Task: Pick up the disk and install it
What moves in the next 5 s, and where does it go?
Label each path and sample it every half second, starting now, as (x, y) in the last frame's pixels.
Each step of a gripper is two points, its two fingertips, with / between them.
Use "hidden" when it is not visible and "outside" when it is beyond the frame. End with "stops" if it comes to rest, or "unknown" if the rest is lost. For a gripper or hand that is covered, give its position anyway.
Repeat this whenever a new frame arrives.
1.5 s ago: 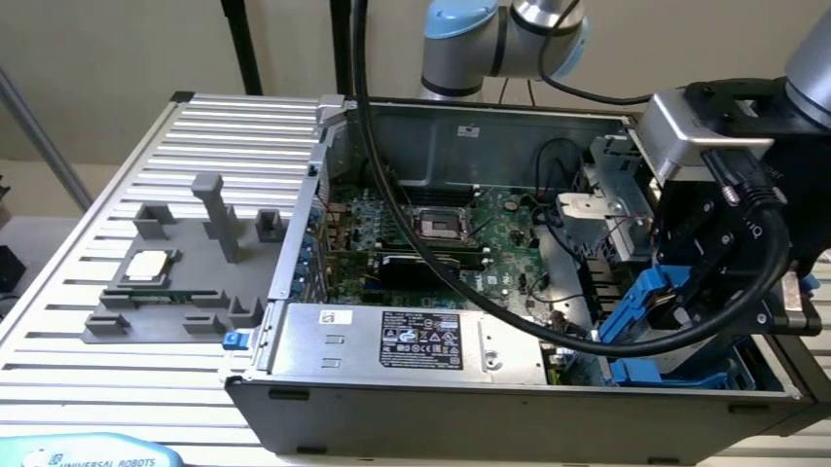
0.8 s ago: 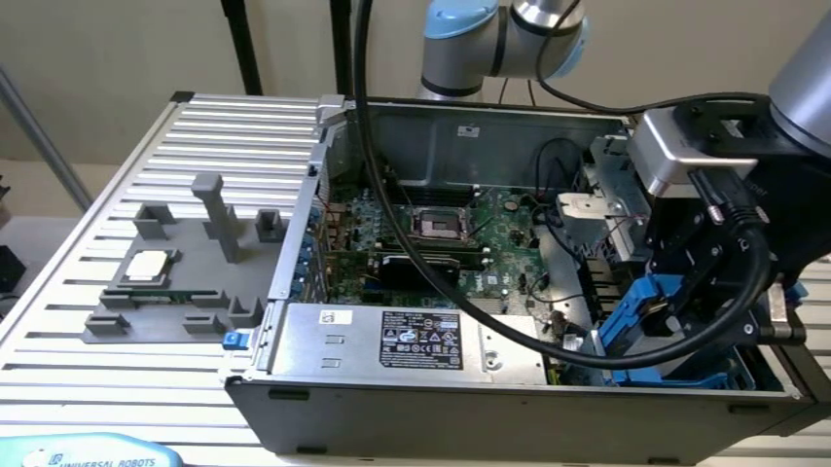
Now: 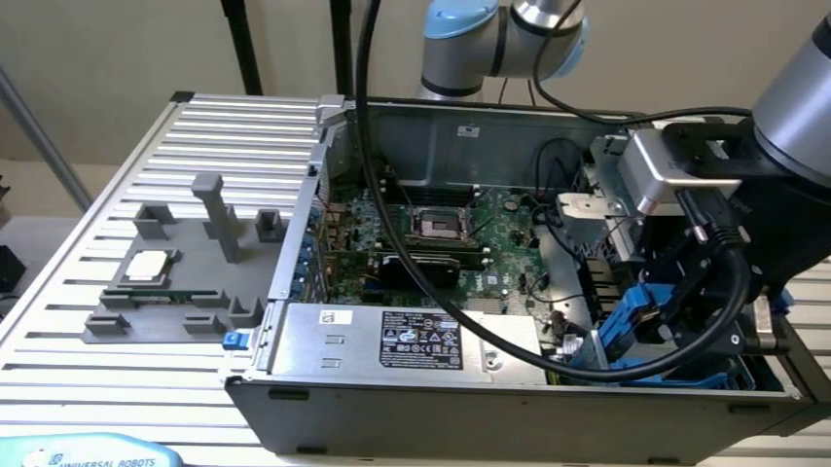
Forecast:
hard disk in blue caddy: (682, 339) (676, 343) (670, 348) (664, 353) (659, 357) stops
gripper: (641, 313)/(651, 339) (636, 318)/(646, 344) (632, 323)/(642, 348) (629, 327)/(638, 353) (627, 324)/(639, 358) (628, 319)/(644, 360) (635, 312)/(651, 354) (643, 304)/(660, 345) (650, 298)/(668, 340) (665, 288)/(685, 330) (684, 280)/(706, 322)

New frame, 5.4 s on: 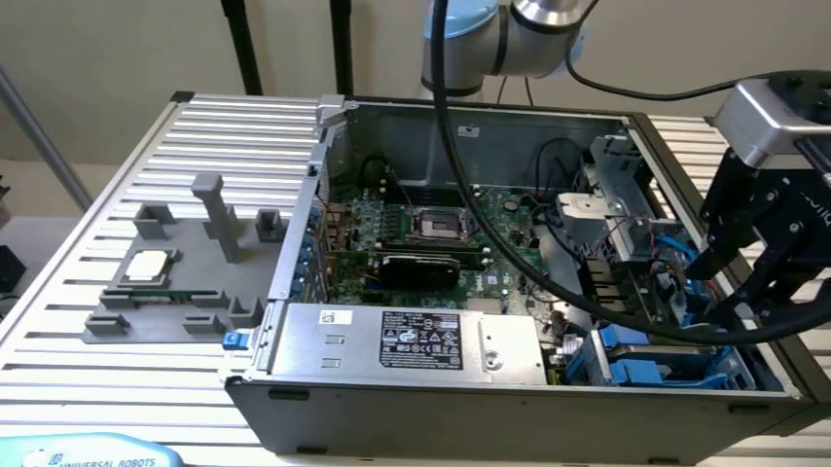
gripper: (700, 279)/(723, 321) (713, 280)/(737, 321) (708, 284)/(731, 325) (703, 287)/(726, 326) (696, 290)/(718, 329) (691, 288)/(713, 327) (682, 279)/(713, 333) (674, 277)/(708, 336) (680, 287)/(715, 348) (688, 299)/(726, 364) (698, 302)/(736, 368)

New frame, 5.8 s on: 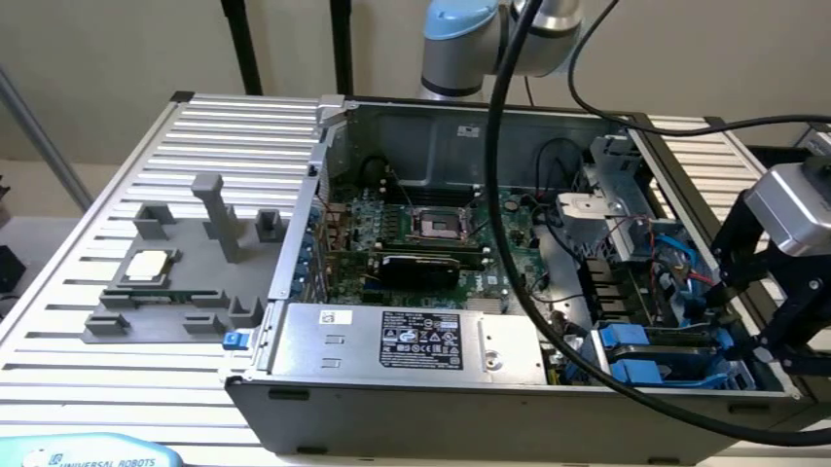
gripper: (712, 306)/(743, 359) (714, 313)/(736, 351) (714, 318)/(732, 348) (711, 318)/(730, 348) (711, 319)/(727, 344) (714, 326)/(721, 337) (713, 325)/(720, 336) stops

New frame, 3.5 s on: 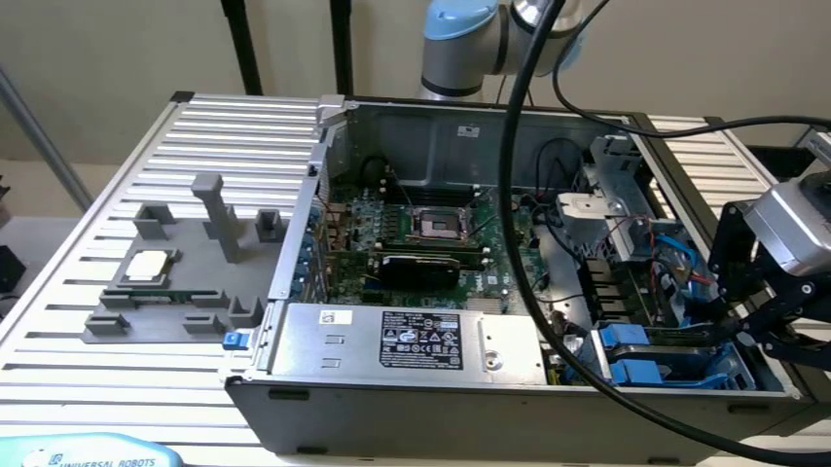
gripper: (710, 320)/(723, 341) (710, 320)/(723, 341) (709, 320)/(722, 341) (710, 320)/(721, 338) (713, 324)/(718, 332) (709, 320)/(714, 328) (688, 316)/(692, 324) (673, 312)/(678, 320) (674, 315)/(678, 322) stops

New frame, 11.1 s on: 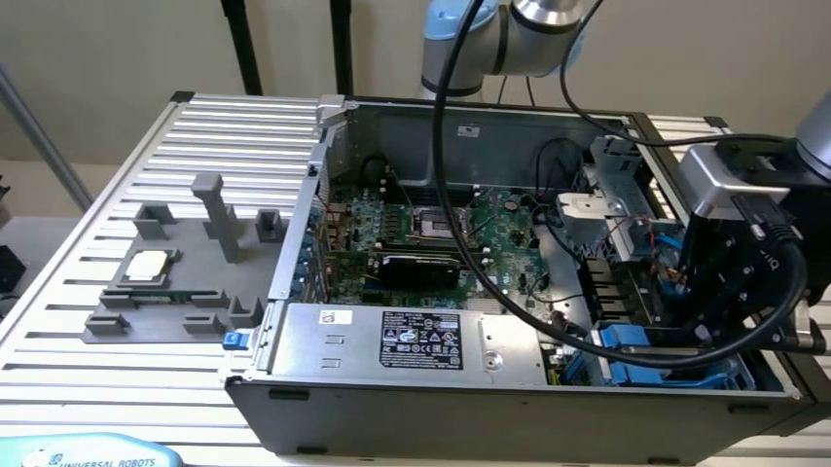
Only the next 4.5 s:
gripper: (681, 328)/(688, 344) (682, 326)/(689, 341) (677, 323)/(685, 339) (668, 323)/(675, 339) (658, 323)/(665, 339) (657, 323)/(664, 339) (657, 323)/(664, 339) (657, 323)/(664, 339) (664, 315)/(672, 331) (682, 300)/(690, 317)

